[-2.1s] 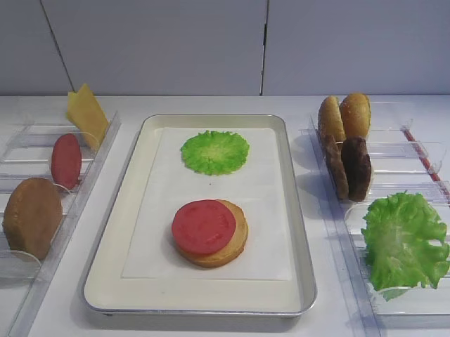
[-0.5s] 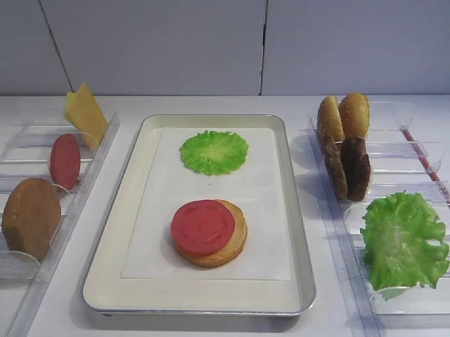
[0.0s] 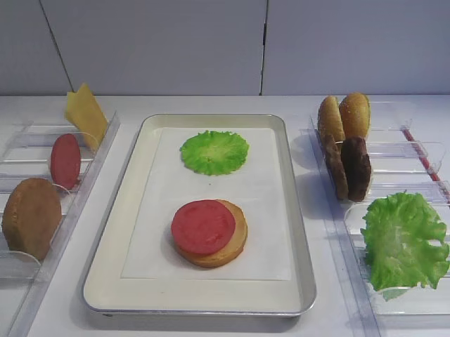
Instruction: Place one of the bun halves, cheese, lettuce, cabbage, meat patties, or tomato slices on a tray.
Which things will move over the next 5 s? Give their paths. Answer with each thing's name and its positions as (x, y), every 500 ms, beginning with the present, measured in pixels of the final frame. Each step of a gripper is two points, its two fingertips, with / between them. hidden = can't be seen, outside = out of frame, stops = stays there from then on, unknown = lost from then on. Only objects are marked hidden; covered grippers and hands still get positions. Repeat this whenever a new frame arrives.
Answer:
brown meat patty: (336, 167) (336, 167) (336, 167) (336, 167) (336, 167) (336, 167) (336, 167) (336, 167) (336, 166) (336, 164) (313, 115)
robot's right gripper: outside (439, 28)/outside (307, 25)/(346, 16) (304, 102)/(351, 86) (302, 130)/(345, 118) (301, 152)/(338, 141) (316, 151)/(344, 145) (312, 150)/(335, 146) (324, 159)/(334, 156) (322, 153)/(332, 151) (301, 99)/(311, 98)

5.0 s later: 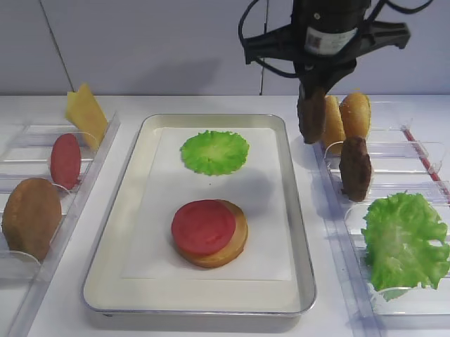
brown meat patty: (311, 111) (354, 40) (408, 101) (389, 150) (337, 147) (291, 130) (256, 137) (222, 147) (209, 177) (207, 193) (207, 197)
robot's right gripper: (301, 96)/(312, 94) (345, 9)/(359, 8) (427, 59)/(442, 59) (396, 143)/(410, 143) (330, 135)/(342, 137) (298, 110)/(305, 115) (256, 113)/(260, 121) (230, 120)/(235, 128) (219, 158)/(224, 165) (213, 181)/(218, 187) (217, 179)/(222, 186)

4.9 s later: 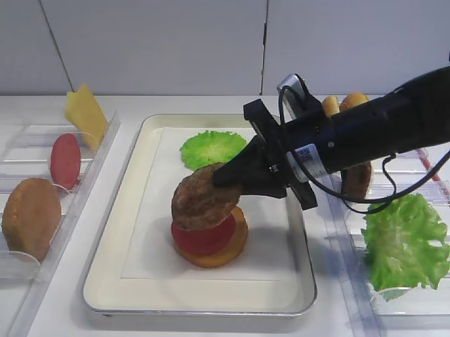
brown meat patty: (207, 197) (209, 199) (203, 204) (203, 209) (205, 214) (208, 219) (209, 220) stops
robot's right gripper: (215, 179)/(220, 186) (217, 181)/(223, 187) (213, 187)/(218, 193) (213, 191)/(218, 197) (212, 196)/(217, 202) (209, 190)/(223, 206) (212, 190)/(231, 204) (231, 185)/(252, 192) (258, 115)/(283, 117) (342, 16)/(374, 8) outside

